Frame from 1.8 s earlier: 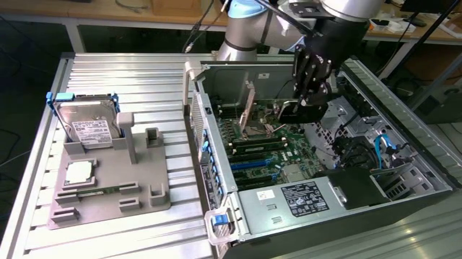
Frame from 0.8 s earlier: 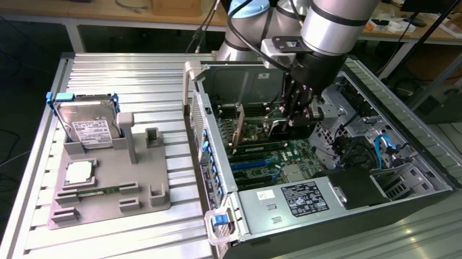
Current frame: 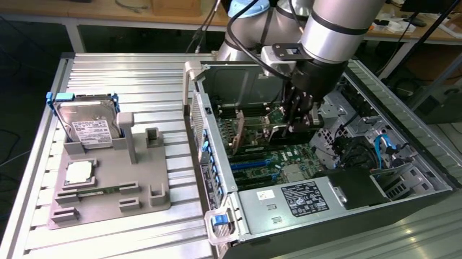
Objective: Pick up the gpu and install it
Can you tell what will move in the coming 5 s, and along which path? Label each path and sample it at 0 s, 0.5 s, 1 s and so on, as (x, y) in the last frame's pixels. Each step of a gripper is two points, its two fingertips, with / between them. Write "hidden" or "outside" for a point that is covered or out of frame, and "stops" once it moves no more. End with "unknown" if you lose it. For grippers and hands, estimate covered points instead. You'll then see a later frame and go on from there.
graphics card with black cooler: (273, 132) (271, 134) (269, 136) (268, 137) (267, 138) (266, 140) (265, 142) (263, 144) (262, 146) stops
gripper: (285, 127)/(288, 134) (282, 129)/(284, 136) (280, 130)/(283, 137) (280, 132)/(282, 139) (279, 132)/(281, 139) (278, 134)/(280, 141) (277, 137)/(279, 144) (275, 139)/(277, 146) (273, 141)/(275, 147) stops

